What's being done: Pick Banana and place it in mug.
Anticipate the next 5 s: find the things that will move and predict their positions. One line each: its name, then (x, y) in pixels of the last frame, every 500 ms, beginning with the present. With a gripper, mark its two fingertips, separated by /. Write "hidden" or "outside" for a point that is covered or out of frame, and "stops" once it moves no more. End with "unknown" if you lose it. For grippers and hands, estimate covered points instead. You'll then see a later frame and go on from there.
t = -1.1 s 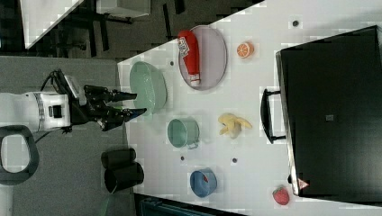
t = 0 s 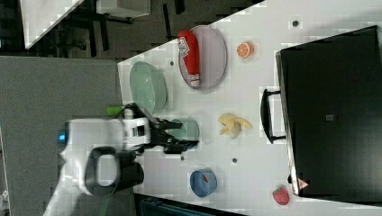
peeled toy banana: (232, 124) (232, 124) (232, 124) (233, 123) (234, 121) (162, 124) (127, 130) (145, 139) (158, 140) (170, 136) (180, 132)
robot gripper: (182, 125)/(199, 143) (203, 125)/(215, 137) (224, 125)/(232, 132) (233, 125)/(237, 129) (233, 124)/(235, 126) (165, 130)/(168, 132) (131, 136)/(134, 139) (146, 144)/(151, 147) (148, 141)/(154, 148) (140, 133)/(149, 146) (134, 125)/(145, 144)

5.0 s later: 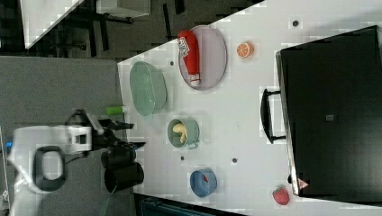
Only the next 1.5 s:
robot gripper: (134, 125)/(146, 143) (132, 127)/(144, 149) (130, 128)/(142, 155) (129, 129)/(141, 158)

